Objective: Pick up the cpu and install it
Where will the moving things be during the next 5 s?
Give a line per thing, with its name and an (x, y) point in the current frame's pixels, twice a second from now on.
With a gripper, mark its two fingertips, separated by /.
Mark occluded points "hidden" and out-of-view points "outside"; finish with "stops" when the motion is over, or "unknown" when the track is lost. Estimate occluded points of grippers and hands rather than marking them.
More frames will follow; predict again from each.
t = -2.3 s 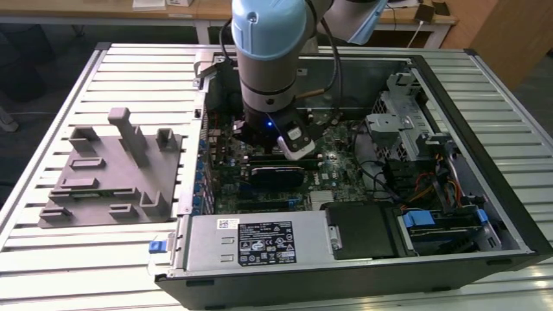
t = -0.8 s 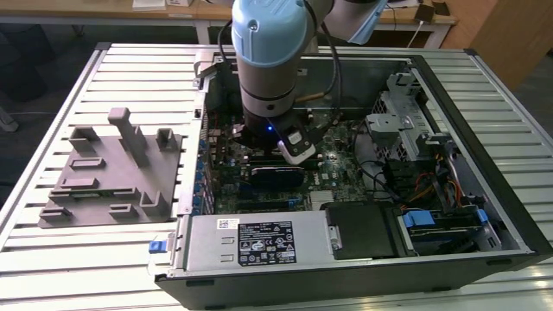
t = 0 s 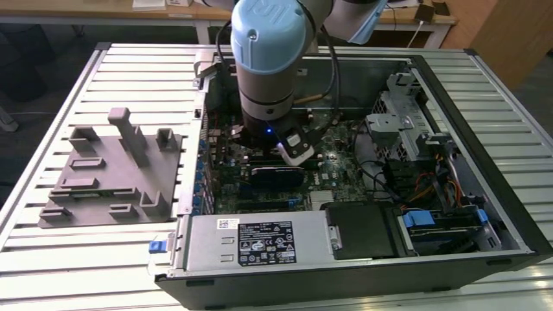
gripper: (268, 154)/(268, 154) (267, 152)/(267, 152) (267, 152)/(266, 152) (266, 152)/(265, 152) (265, 152)/(265, 152) (265, 152)/(264, 152) (265, 152)/(264, 153) (265, 151)/(264, 151) (265, 148)/(264, 148) (265, 143)/(264, 143) (265, 143)/(265, 143)

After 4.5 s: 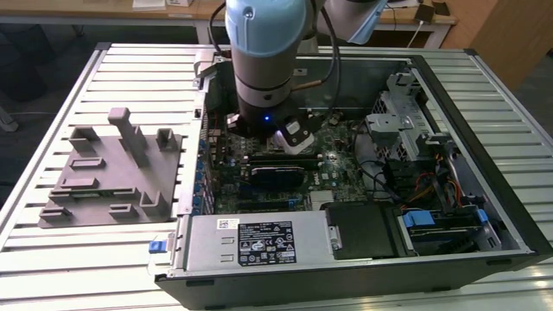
gripper: (265, 143)/(264, 143) (265, 143)/(265, 143) (266, 148)/(266, 148) (272, 149)/(272, 149) (280, 150)/(280, 150) (285, 151)/(284, 151) (285, 146)/(285, 146) (287, 143)/(287, 144) (290, 141)/(290, 141) (292, 137)/(292, 137) (292, 136)/(292, 136)

